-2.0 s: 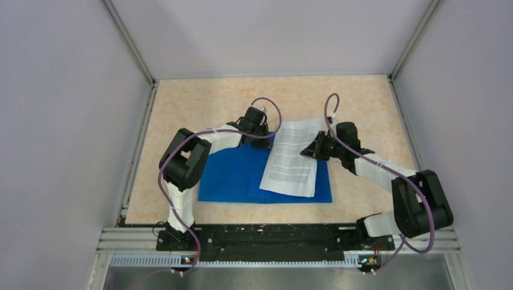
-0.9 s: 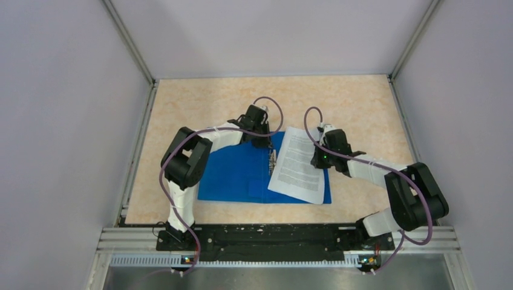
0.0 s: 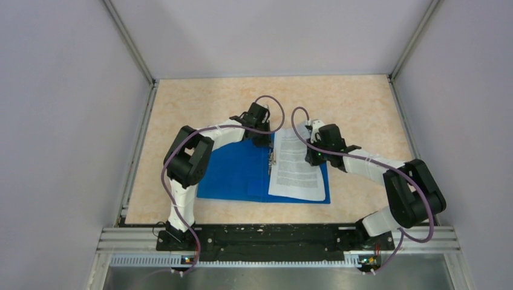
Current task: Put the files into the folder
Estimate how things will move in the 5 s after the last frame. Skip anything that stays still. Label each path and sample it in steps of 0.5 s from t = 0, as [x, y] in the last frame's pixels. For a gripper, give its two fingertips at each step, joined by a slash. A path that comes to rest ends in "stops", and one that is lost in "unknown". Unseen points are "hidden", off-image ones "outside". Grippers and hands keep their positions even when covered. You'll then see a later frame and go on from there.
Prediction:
robot's left gripper: [270, 146]/[271, 146] [269, 145]/[270, 145] [267, 143]/[268, 143] [266, 142]/[267, 141] [261, 140]/[270, 139] [230, 132]/[242, 129] [189, 146]/[203, 138] [197, 151]/[210, 143] [201, 149]/[210, 143] [205, 144]/[210, 141] [208, 142]/[212, 139]

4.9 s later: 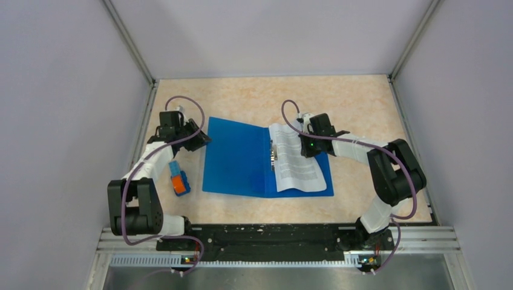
robot's right gripper: [301, 153]/[301, 153] [302, 153]/[302, 153] [302, 153]/[303, 153] [304, 151]/[305, 151] [304, 151]/[304, 151] [304, 151]/[305, 151] [302, 153]/[305, 152] [299, 153]/[318, 148] [311, 150]/[333, 150] [317, 144]/[340, 147] [298, 144]/[320, 144]

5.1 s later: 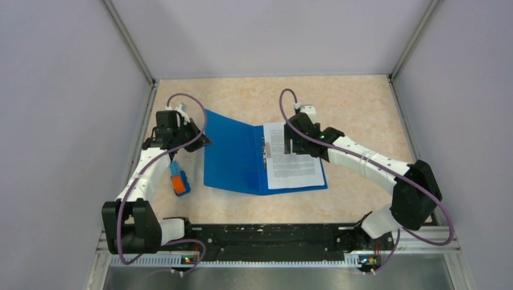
robot's right gripper: [289, 147]/[306, 146] [269, 151]/[280, 149] [259, 138]/[268, 136] [266, 146]/[272, 144] [267, 148]/[271, 147] [269, 152]/[272, 151] [269, 155]/[271, 155] [269, 150]/[272, 149] [257, 136]/[261, 135] [259, 148]/[262, 147] [259, 149]/[262, 148]

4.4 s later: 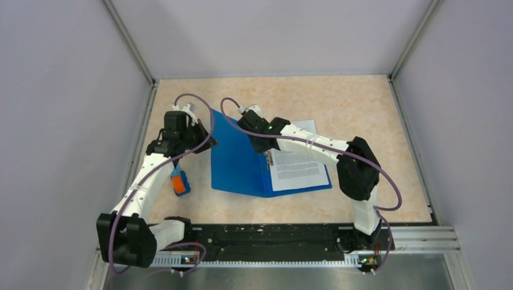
blue folder: [268, 155] [268, 155] [268, 155] [268, 155] [267, 156] [266, 159] [265, 160] [265, 160] [265, 162] [265, 166] [265, 166]
white printed paper sheets: [296, 156] [296, 156] [295, 156] [295, 156] [295, 157] [295, 159] [294, 160] [294, 160] [294, 162] [296, 166] [296, 167]
robot's right gripper: [259, 147]/[262, 146] [259, 149]/[262, 148] [259, 151]/[261, 150] [261, 152]/[263, 151] [265, 156]/[266, 156] [266, 158]/[266, 157] [264, 159]/[265, 158] [264, 159]/[266, 158] [265, 161]/[265, 161] [267, 171]/[267, 171] [266, 174]/[267, 174]

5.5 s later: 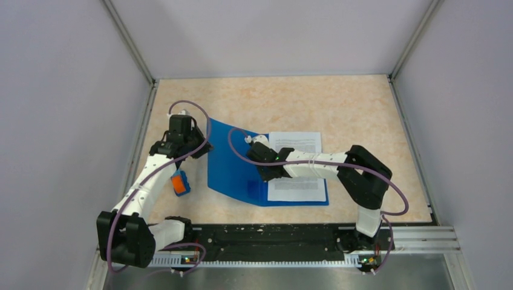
robot's left gripper: [212, 147]/[212, 147] [211, 147]/[211, 147] [208, 155]/[208, 155] [207, 158]/[207, 158] stops

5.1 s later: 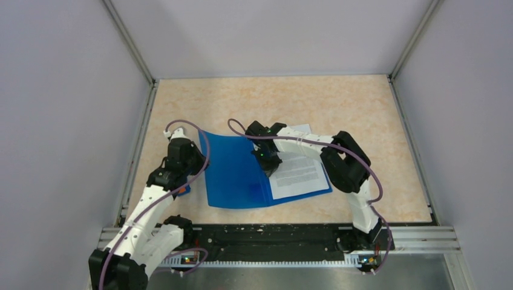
blue folder: [261, 168] [262, 168] [263, 168] [263, 168] [263, 168] [263, 168] [262, 165] [260, 161] [258, 158] stops
white printed paper sheets: [291, 161] [291, 161] [291, 161] [291, 161] [291, 161] [291, 161] [289, 156] [288, 150] [286, 144] stops
robot's left gripper: [208, 160]/[208, 160] [211, 160]/[211, 160] [212, 159]/[212, 159] [212, 159]/[212, 159] [212, 160]/[212, 160] [214, 160]/[214, 160] [220, 160]/[220, 160] [219, 164]/[219, 164] [217, 166]/[217, 166] stops
robot's right gripper: [268, 177]/[268, 177] [269, 178]/[269, 178] [268, 177]/[268, 177] [268, 177]/[268, 177] [268, 178]/[268, 178] [269, 178]/[269, 178] [272, 174]/[272, 174] [271, 170]/[272, 170] [268, 164]/[268, 164] stops

